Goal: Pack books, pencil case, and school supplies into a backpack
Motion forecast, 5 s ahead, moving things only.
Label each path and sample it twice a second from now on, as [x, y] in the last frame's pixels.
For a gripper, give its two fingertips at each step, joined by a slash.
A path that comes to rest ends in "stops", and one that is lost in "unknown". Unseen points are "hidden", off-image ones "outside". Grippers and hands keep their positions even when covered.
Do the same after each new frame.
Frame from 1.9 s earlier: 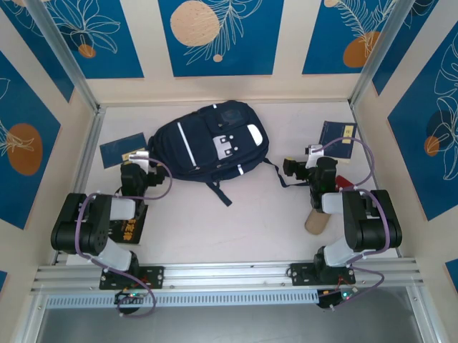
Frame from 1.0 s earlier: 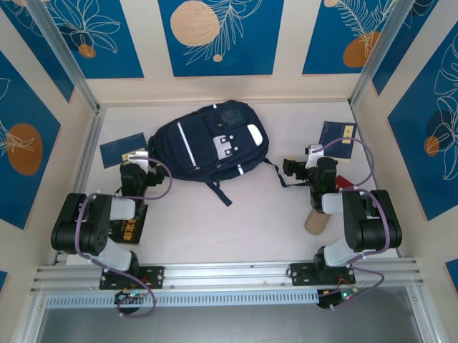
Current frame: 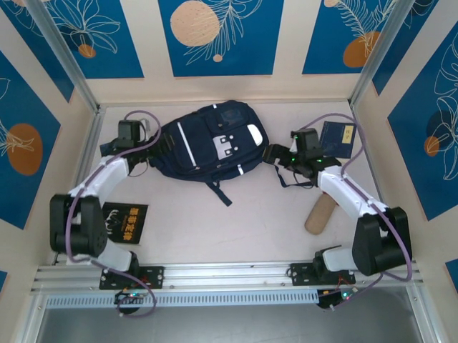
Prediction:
navy backpack: [210, 143] [211, 143] [225, 149] [236, 161] [231, 162] [215, 165] [212, 165] [212, 165] [212, 165] [213, 165] [214, 162]
left gripper: [171, 140]/[167, 149] [189, 146]/[185, 153] [219, 166]/[214, 171] [250, 188]/[244, 192] [229, 172]/[225, 176] [217, 176]/[212, 181] [229, 171]/[218, 176] [235, 175]/[227, 177] [241, 179]/[236, 179] [237, 171]/[234, 169] [227, 159]/[224, 159]
right gripper: [265, 152]/[275, 161] [252, 159]/[265, 167] [253, 160]/[268, 170] [261, 162]/[277, 179] [256, 171]/[273, 183] [242, 169]/[261, 180] [257, 158]/[279, 175] [264, 164]/[284, 180] [270, 169]/[288, 185] [269, 172]/[286, 185] [260, 169]/[275, 179]

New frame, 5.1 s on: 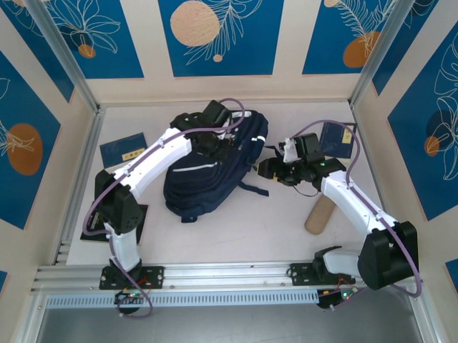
navy backpack: [215, 161] [213, 156] [214, 156] [214, 156] [215, 156] [216, 158] [222, 159] [230, 158] [230, 156] stops
left gripper: [225, 157]/[223, 156] [218, 148]/[216, 149] [218, 148]/[215, 149] [218, 145]/[216, 147] [218, 142]/[217, 144] [229, 142]/[227, 144] [232, 153]/[228, 156] [230, 173]/[223, 176] [235, 179]/[229, 182] [233, 170]/[230, 171] [233, 169]/[230, 170]
right gripper: [258, 168]/[273, 178] [261, 156]/[265, 160] [251, 158]/[254, 161] [248, 160]/[250, 162] [246, 167]/[248, 170] [241, 183]/[243, 185] [249, 186]/[250, 189] [264, 179]/[266, 182] [264, 174]/[266, 177] [264, 174]/[266, 177] [249, 190]/[250, 193]

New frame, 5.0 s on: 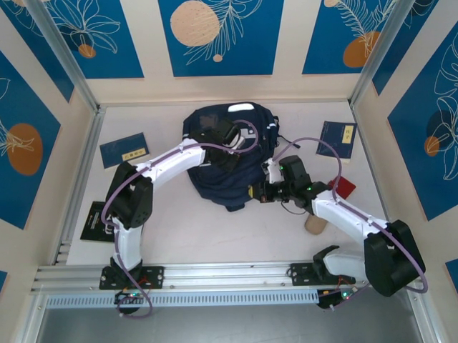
navy backpack: [230, 153] [230, 153] [229, 153] [228, 152] [226, 153] [222, 154] stops
left gripper: [233, 169]/[230, 170] [233, 169]/[230, 170] [234, 168]/[231, 170] [234, 168]/[231, 169] [233, 170]/[229, 172] [222, 184]/[217, 187] [232, 192]/[226, 195] [231, 194]/[226, 196] [226, 197]/[224, 199] [223, 200]/[221, 202] [216, 202]/[214, 204]
right gripper: [249, 190]/[250, 193] [234, 195]/[235, 198] [242, 186]/[244, 189] [250, 178]/[252, 181] [253, 171]/[256, 173] [240, 170]/[243, 172] [238, 170]/[241, 172] [236, 171]/[239, 173] [235, 171]/[238, 174] [235, 171]/[238, 174] [240, 175]/[243, 177]

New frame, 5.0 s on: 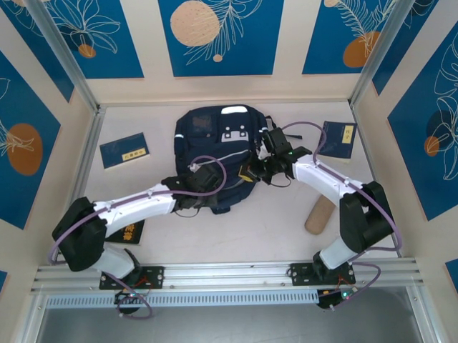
navy backpack: [220, 155] [225, 155] [226, 156] [230, 157] [233, 157] [233, 157] [233, 157] [233, 157] [233, 155] [235, 154] [232, 151]
left gripper: [216, 202]/[214, 204] [213, 201]/[211, 202] [219, 197]/[215, 201] [232, 200]/[228, 203] [244, 204]/[240, 206] [241, 207]/[238, 207] [237, 206]/[235, 207] [218, 197]/[216, 199] [206, 186]/[204, 188] [200, 174]/[198, 176] [194, 160]/[191, 163]
right gripper: [240, 175]/[243, 177] [255, 176]/[258, 179] [254, 174]/[266, 182] [253, 182]/[265, 195] [253, 190]/[263, 205] [254, 191]/[260, 200] [256, 194]/[259, 198] [259, 194]/[261, 198] [260, 192]/[263, 196] [258, 191]/[261, 195] [245, 184]/[255, 193]

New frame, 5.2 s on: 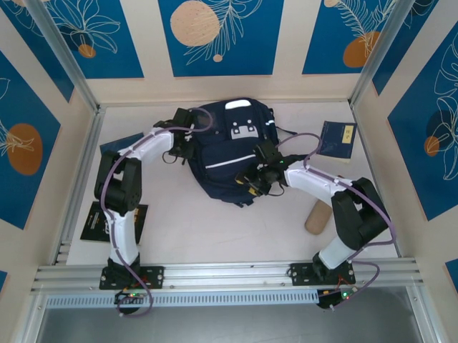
black book with orange title: [114, 222] [114, 222] [114, 222] [126, 215] [149, 201] [158, 194] [158, 194] [163, 196] [175, 202] stops
left gripper: [192, 154]/[188, 157] [177, 165]/[167, 174] [159, 190]/[138, 207] [167, 189]/[139, 213] [181, 169]/[158, 195] [182, 164]/[159, 189] [169, 177]/[144, 199] [172, 191]/[143, 210] [196, 207]/[165, 224] [187, 189]/[156, 206] [174, 181]/[145, 199]
right gripper: [237, 180]/[251, 191] [241, 172]/[264, 187] [243, 174]/[268, 188] [242, 176]/[268, 190] [242, 177]/[268, 190] [240, 177]/[266, 190] [235, 177]/[262, 191] [231, 178]/[259, 192] [230, 179]/[258, 193] [217, 189]/[242, 201] [198, 197]/[220, 205]

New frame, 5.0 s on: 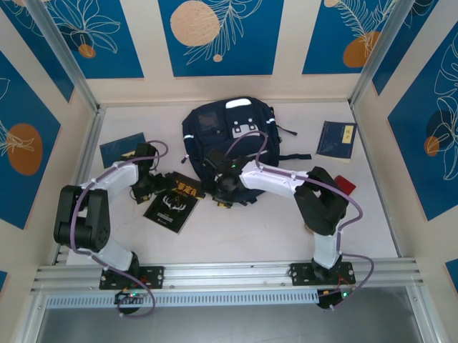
black book with orange title: [175, 202] [182, 207] [190, 212] [193, 214] [194, 214] [196, 214] [198, 212] [201, 208] [199, 207] [195, 198] [197, 169]
left gripper: [174, 181]/[145, 199] [180, 193]/[153, 208] [185, 206]/[162, 217] [187, 211]/[166, 220] [187, 212]/[167, 220] [186, 213]/[168, 220] [188, 208]/[173, 217] [192, 201]/[179, 211] [190, 203]/[178, 209] [183, 197]/[180, 199] [185, 169]/[182, 171]
right gripper: [198, 197]/[220, 205] [199, 200]/[219, 207] [200, 204]/[219, 208] [202, 206]/[219, 209] [203, 206]/[219, 208] [205, 207]/[218, 208] [207, 207]/[219, 208] [208, 205]/[221, 207] [208, 205]/[222, 207] [206, 198]/[223, 202] [206, 169]/[228, 179]

